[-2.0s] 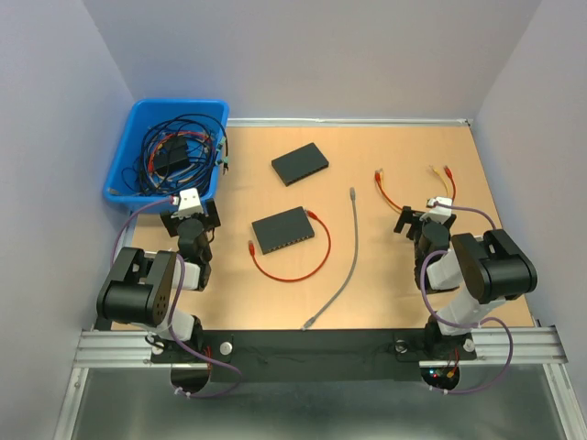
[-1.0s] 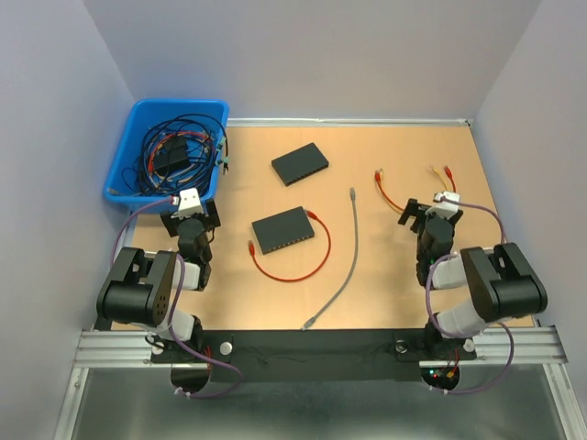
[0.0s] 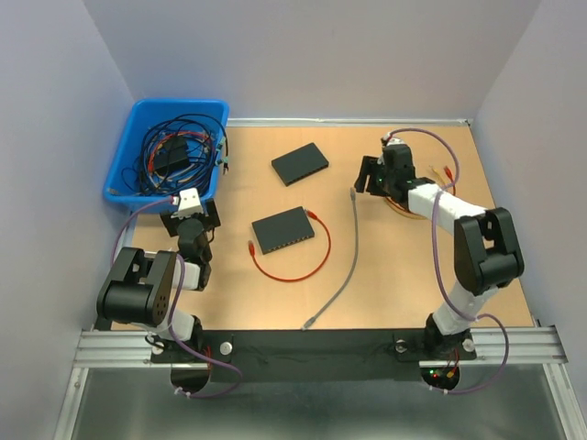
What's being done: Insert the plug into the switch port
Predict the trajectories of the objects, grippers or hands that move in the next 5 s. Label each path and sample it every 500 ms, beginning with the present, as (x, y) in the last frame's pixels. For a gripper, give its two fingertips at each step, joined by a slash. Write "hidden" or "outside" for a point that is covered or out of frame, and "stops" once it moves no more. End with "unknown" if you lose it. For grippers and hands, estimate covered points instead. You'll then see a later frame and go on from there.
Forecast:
gray ethernet cable: (349, 268) (349, 268) (350, 268) (352, 276) (355, 297) (358, 318) (361, 327) (362, 329) (365, 334) (366, 336) (364, 340)
robot's left gripper: (175, 211)/(203, 204) (175, 211)/(203, 204) (175, 211)/(203, 204) (175, 211)/(203, 204) (175, 211)/(203, 204) (175, 211)/(203, 204) (175, 211)/(203, 204) (175, 211)/(203, 204) (188, 184)/(220, 180) (231, 179)/(259, 180) (259, 185)/(284, 185)
robot's right gripper: (358, 183)/(376, 186) (353, 197)/(366, 198) (353, 195)/(356, 195) (348, 203)/(348, 203) (317, 218)/(317, 218) (300, 247)/(300, 247) (296, 260)/(296, 260) (299, 259)/(300, 259) (309, 257)/(309, 257) (320, 253)/(320, 252) (328, 251)/(329, 251)

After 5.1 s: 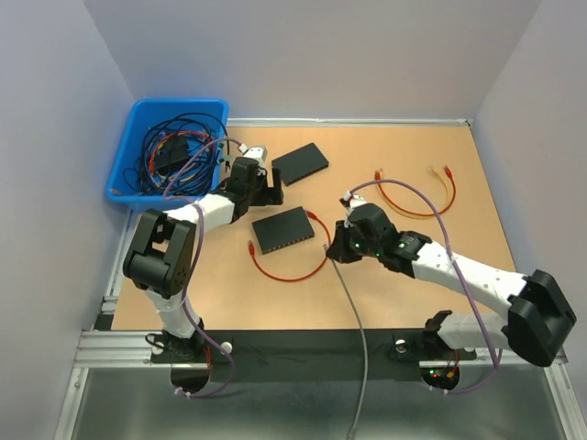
gray ethernet cable: (363, 340) (349, 335) (344, 332) (344, 332) (346, 334) (346, 338) (342, 338) (339, 337) stops
robot's left gripper: (257, 194)/(282, 194) (254, 208)/(280, 208) (253, 225)/(279, 223) (249, 239)/(275, 235) (242, 222)/(268, 215) (248, 213)/(272, 208) (255, 225)/(279, 221) (259, 223)/(280, 220) (253, 228)/(273, 223) (258, 225)/(277, 221) (259, 223)/(277, 218)
robot's right gripper: (328, 253)/(328, 253) (314, 250)/(314, 250) (308, 250)/(309, 249) (303, 241)/(303, 241) (314, 251)/(315, 251) (308, 257)/(308, 257) (299, 258)/(300, 258) (292, 257)/(293, 257) (291, 256)/(292, 256) stops

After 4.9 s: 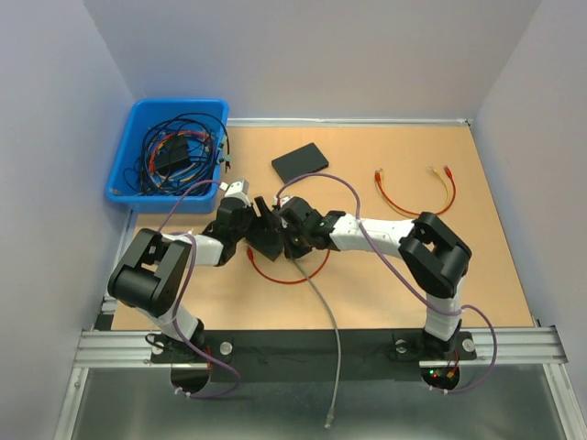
robot's left gripper: (259, 223)/(277, 219) (259, 223)/(276, 219) (261, 220)/(277, 216) (262, 218)/(278, 215) (262, 217)/(279, 213) (264, 215)/(280, 211) stops
robot's right gripper: (287, 255)/(288, 255) (289, 253)/(289, 253) (290, 250)/(290, 250) (290, 248)/(291, 247) (288, 248)/(289, 248) (288, 246)/(288, 246) (290, 242)/(291, 242) (286, 246)/(287, 246) (287, 245)/(287, 244) stops

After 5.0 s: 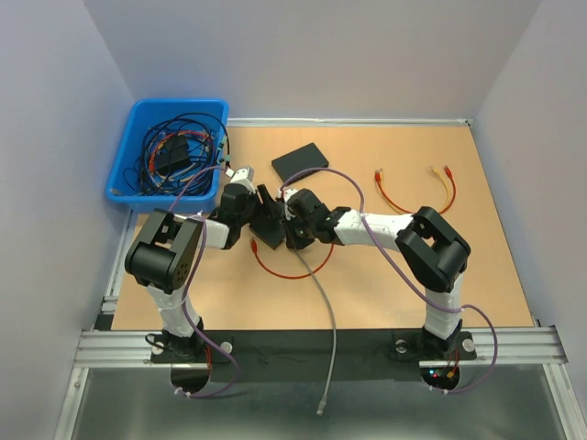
gray ethernet cable: (333, 324) (338, 313) (341, 310) (344, 316) (344, 318) (346, 324) (346, 325) (344, 338) (349, 336) (355, 330) (358, 324)
black network switch: (275, 221) (277, 217) (278, 216) (284, 218) (285, 219) stops
robot's left gripper: (266, 211)/(280, 208) (267, 209)/(281, 207) (268, 209)/(281, 207) (274, 212)/(286, 210) (274, 212)/(286, 210) (274, 213)/(287, 210) (269, 221)/(283, 217) (249, 224)/(267, 219) (243, 209)/(262, 209) (249, 214)/(268, 210) (261, 210)/(279, 207)
robot's right gripper: (290, 241)/(291, 241) (294, 235)/(295, 234) (296, 230)/(296, 230) (302, 235)/(303, 235) (301, 238)/(301, 238) (305, 245)/(306, 245) (303, 244)/(304, 243) (288, 255)/(288, 255) (292, 266)/(292, 265) (317, 242)/(318, 242) (320, 245)/(321, 245)

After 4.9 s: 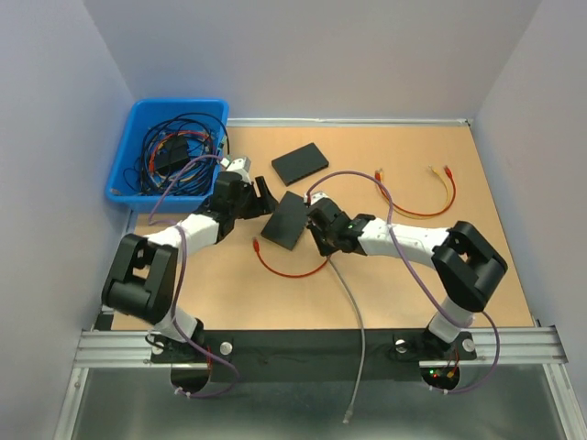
gray ethernet cable: (360, 325) (350, 317) (347, 314) (339, 311) (337, 312) (335, 314) (337, 317) (335, 316) stops
black network switch: (289, 221) (289, 221) (286, 219) (279, 217) (278, 217) (278, 217) (278, 217) (276, 217) (275, 216) stops
robot's left gripper: (258, 205)/(277, 202) (267, 210)/(284, 209) (271, 207)/(287, 207) (260, 209)/(278, 208) (251, 206)/(271, 204) (262, 204)/(280, 202) stops
robot's right gripper: (322, 245)/(322, 245) (311, 239)/(312, 239) (306, 236)/(306, 236) (295, 230)/(296, 230) (289, 237)/(289, 236) (293, 236)/(293, 235) (303, 240)/(304, 239) (296, 238)/(296, 237) (293, 237)/(294, 236) stops

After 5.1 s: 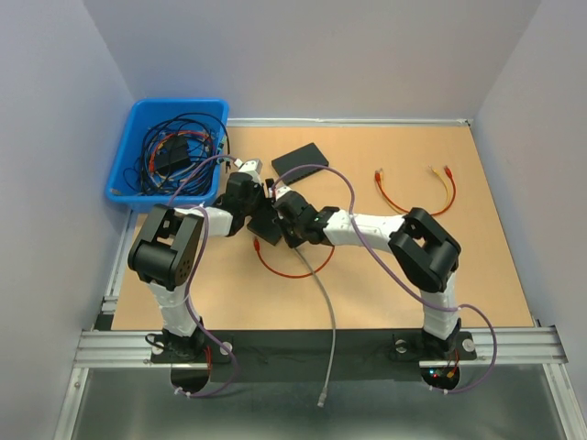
gray ethernet cable: (331, 315) (331, 313) (330, 312) (329, 312) (328, 307) (328, 307) (328, 295) (327, 288) (338, 289) (354, 295) (355, 296)
black network switch: (271, 217) (271, 217) (269, 217) (269, 216) (267, 214) (267, 214) (264, 207) (262, 203) (271, 208) (290, 214) (291, 214)
robot's left gripper: (265, 206)/(283, 205) (266, 205)/(284, 203) (267, 204)/(285, 203) (259, 208)/(277, 204) (258, 207)/(275, 203) (258, 205)/(275, 202) (252, 202)/(270, 199) (249, 200)/(267, 196) (260, 203)/(277, 200) (275, 209)/(290, 207) (275, 210)/(291, 207)
robot's right gripper: (289, 237)/(290, 237) (287, 237)/(287, 236) (285, 236)/(285, 236) (284, 235)/(284, 235) (283, 232)/(284, 232) (280, 232)/(280, 231) (275, 224)/(276, 223) (274, 221)/(274, 220) (267, 215)/(279, 205) (288, 189)/(307, 179) (318, 204)/(333, 200)

